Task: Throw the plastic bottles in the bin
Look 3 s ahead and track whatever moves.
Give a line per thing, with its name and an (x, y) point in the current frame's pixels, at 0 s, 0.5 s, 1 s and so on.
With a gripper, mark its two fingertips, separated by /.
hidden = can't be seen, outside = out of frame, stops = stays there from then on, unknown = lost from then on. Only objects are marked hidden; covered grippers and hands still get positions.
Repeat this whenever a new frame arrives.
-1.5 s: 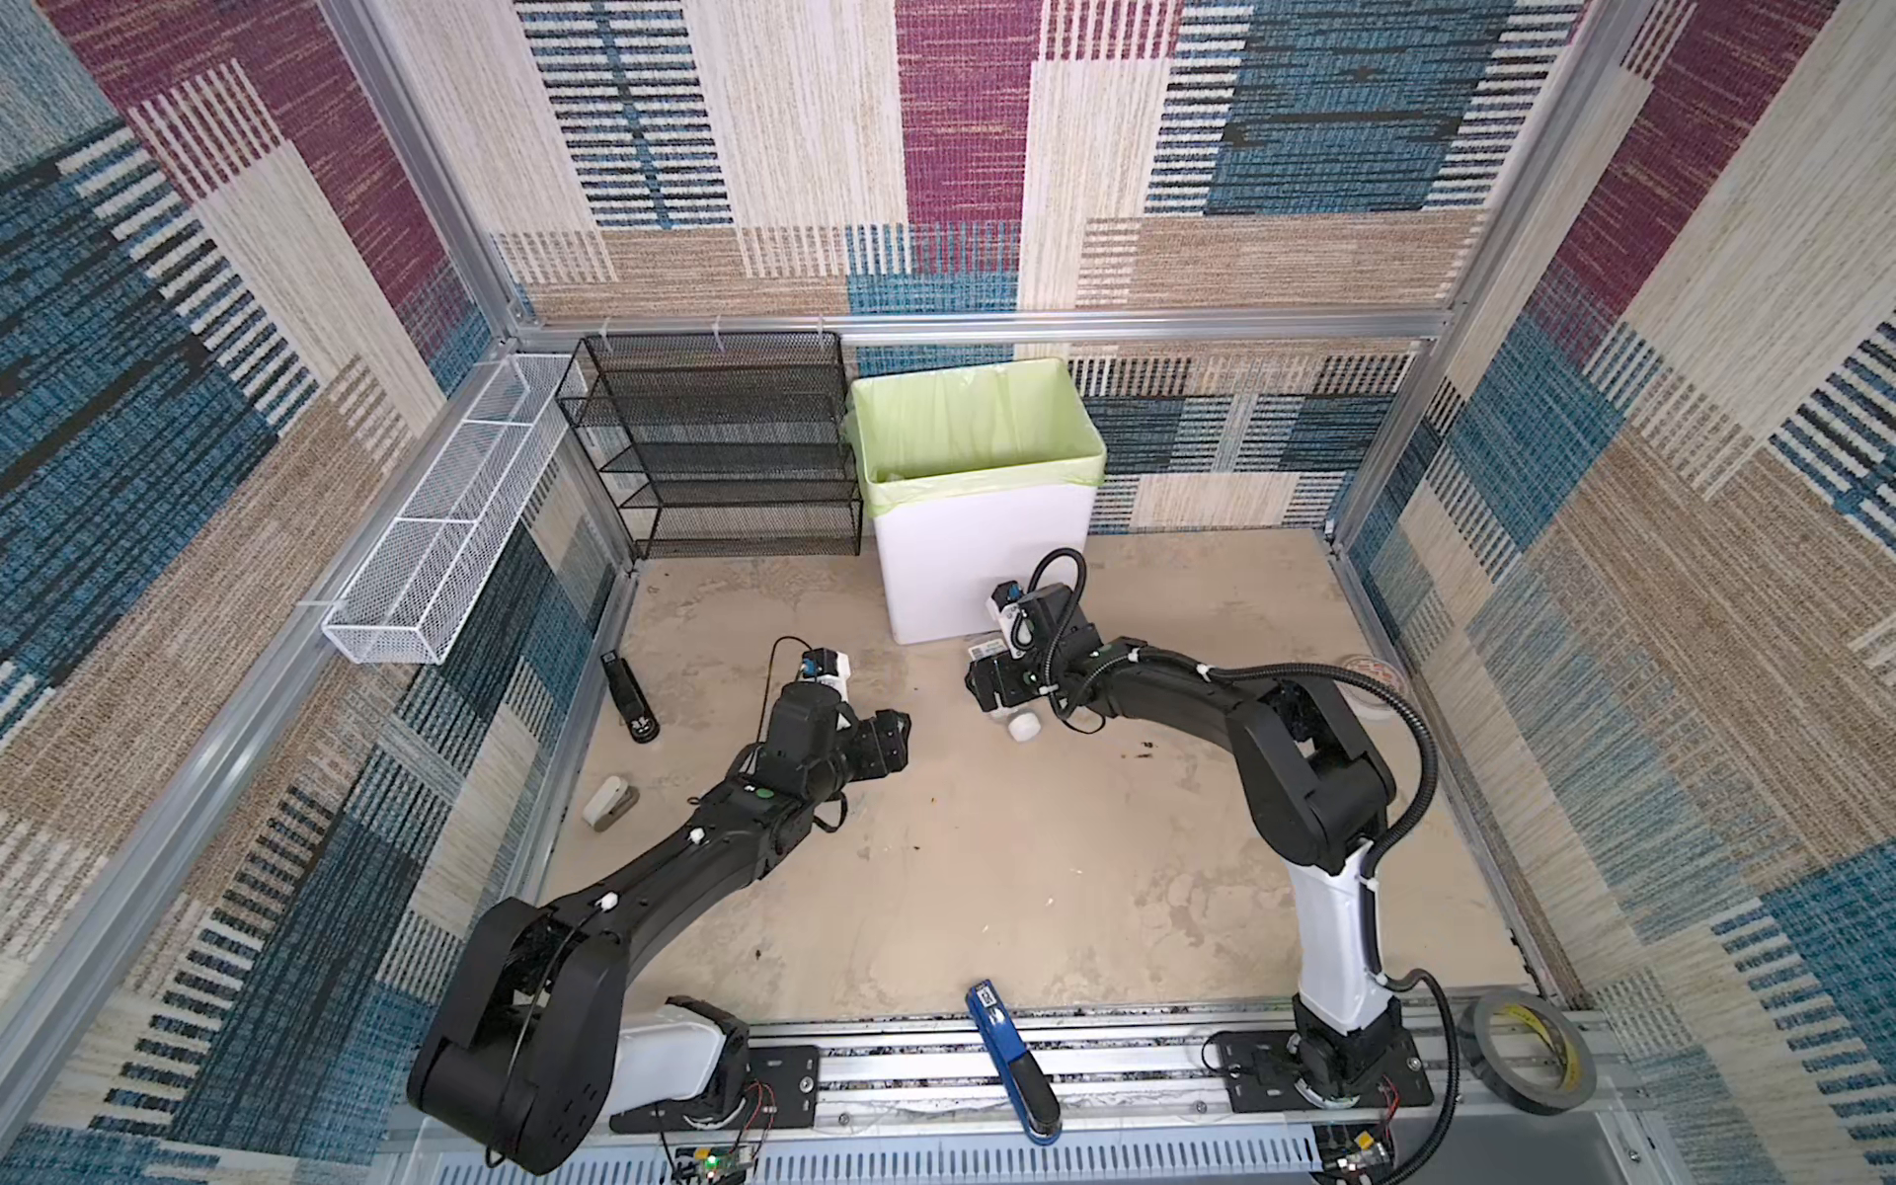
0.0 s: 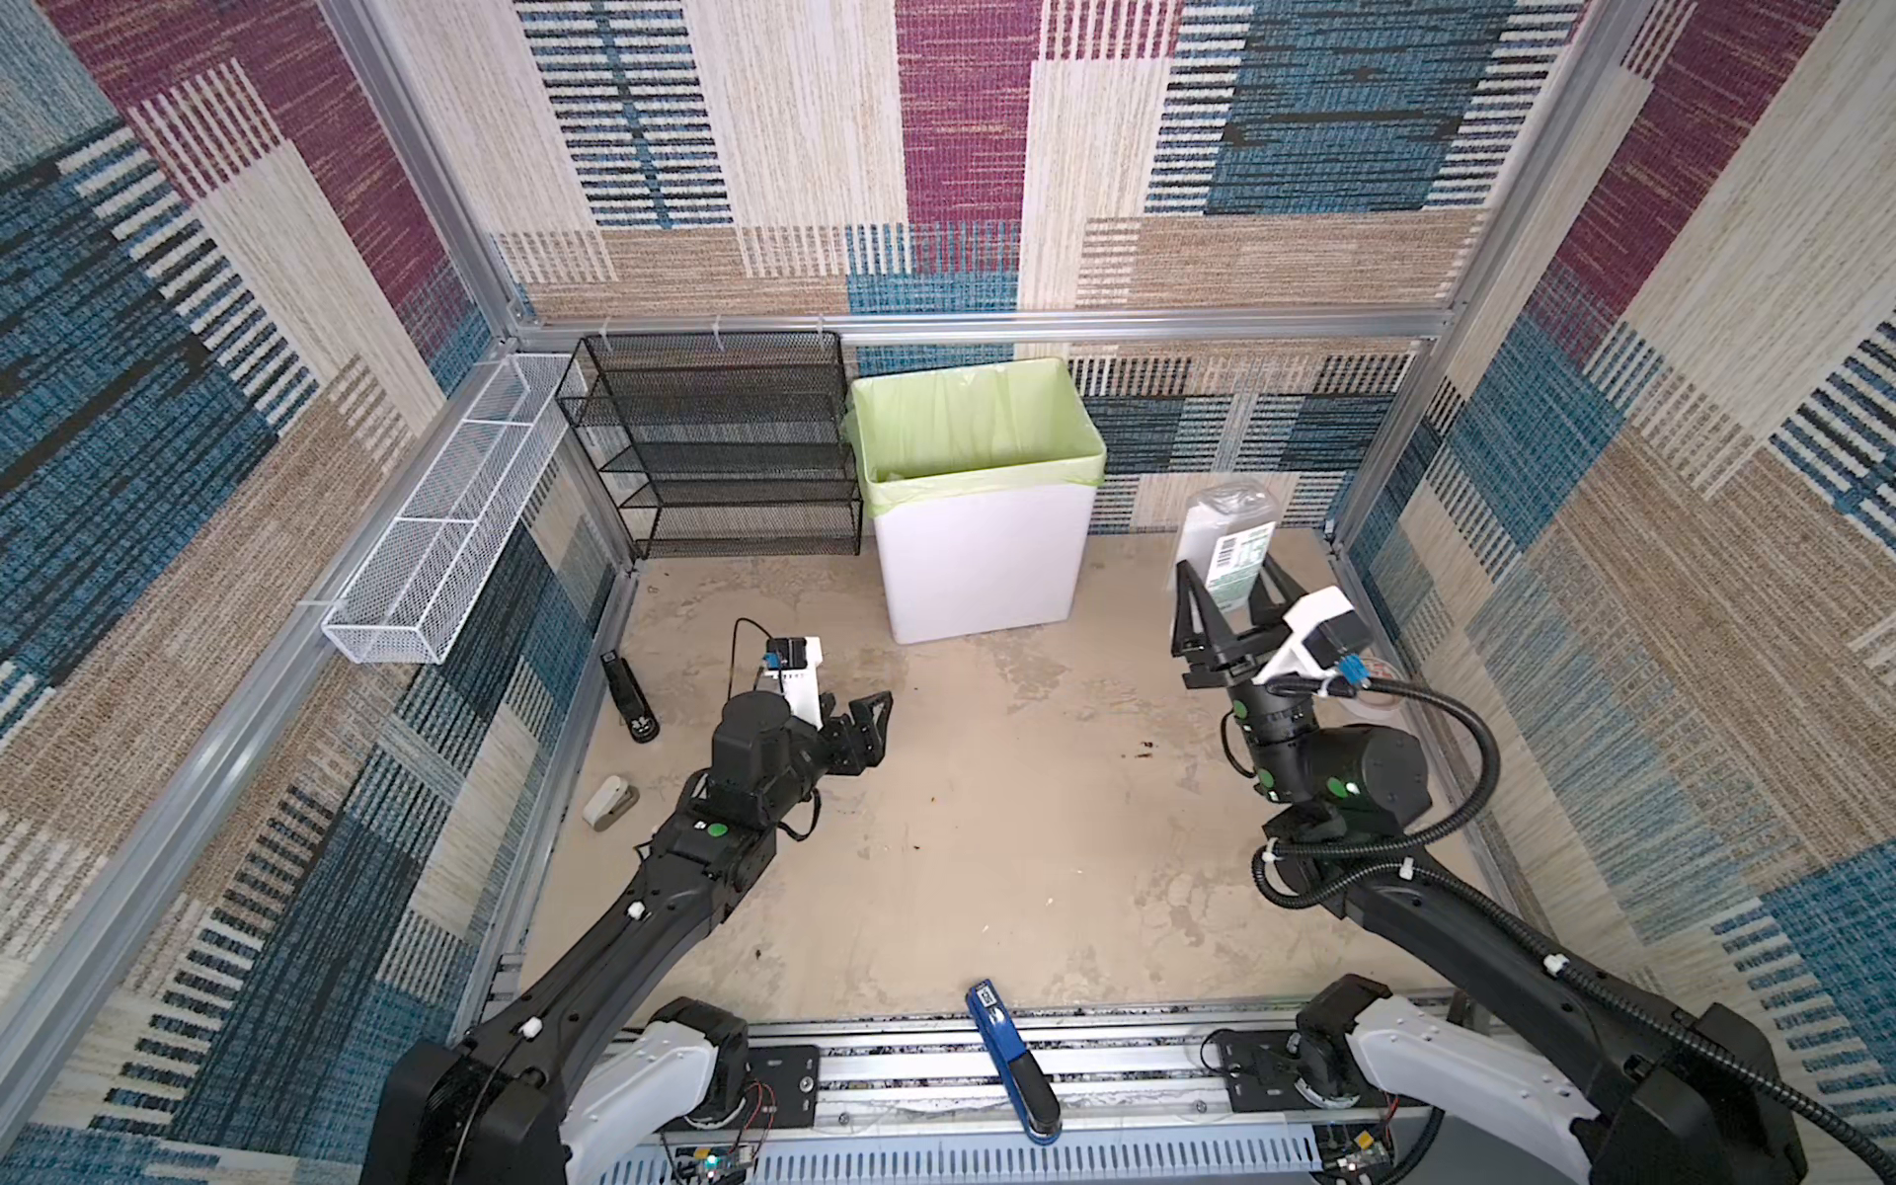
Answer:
clear plastic bottle: (1223, 554) (1147, 472) (906, 441) hidden hidden hidden hidden
left gripper: (889, 696)/(880, 755) (880, 705)/(871, 771) (879, 710)/(872, 777) (855, 698)/(858, 761) (800, 713)/(815, 772) (781, 720)/(796, 776) (784, 705)/(794, 761)
right gripper: (1182, 563)/(1268, 560) (1144, 417)/(1222, 462) (995, 287)/(1032, 373) (1055, 336)/(1080, 404) (1164, 555)/(1172, 608) (1222, 667)/(1211, 722) (1228, 681)/(1214, 740)

